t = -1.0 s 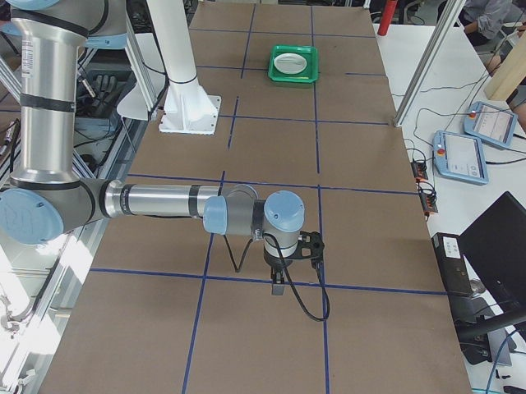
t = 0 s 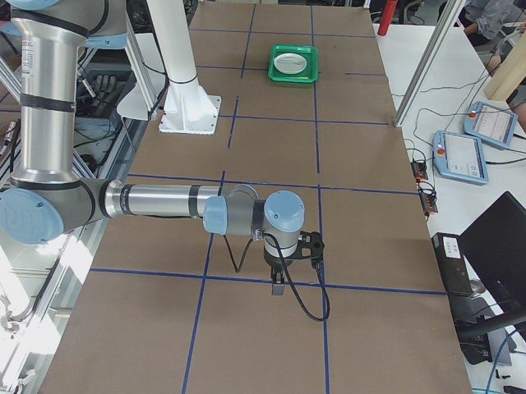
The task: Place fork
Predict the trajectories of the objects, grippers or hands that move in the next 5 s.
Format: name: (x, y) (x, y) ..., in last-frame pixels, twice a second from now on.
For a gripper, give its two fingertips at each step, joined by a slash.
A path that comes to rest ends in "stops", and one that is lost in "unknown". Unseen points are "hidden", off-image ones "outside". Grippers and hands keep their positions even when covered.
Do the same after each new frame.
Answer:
right gripper: outside (298, 14)/(298, 12) (296, 32)/(296, 29) (294, 50)/(294, 47) (292, 63)/(292, 59) (292, 65)/(292, 62) (291, 65)/(291, 62) (291, 65)/(291, 62) (291, 64)/(291, 62) (291, 62)/(291, 60) (291, 59)/(291, 58)

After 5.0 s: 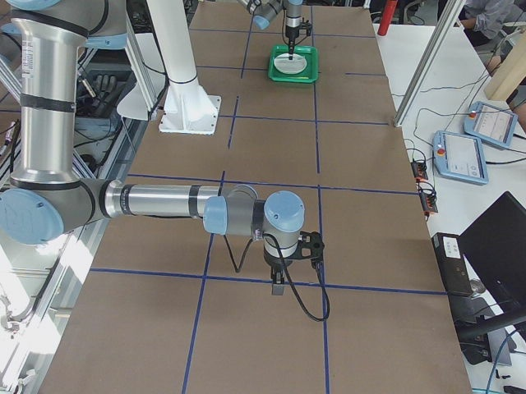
pale green plastic fork: (290, 58) (290, 54) (290, 50) (292, 46) (295, 41) (299, 36) hidden hidden hidden hidden hidden
right gripper: (291, 59)/(291, 57) (291, 55)/(291, 54) (291, 51)/(291, 50) (293, 47)/(293, 45) (296, 42)/(296, 40) (300, 37)/(300, 35) outside outside outside outside outside

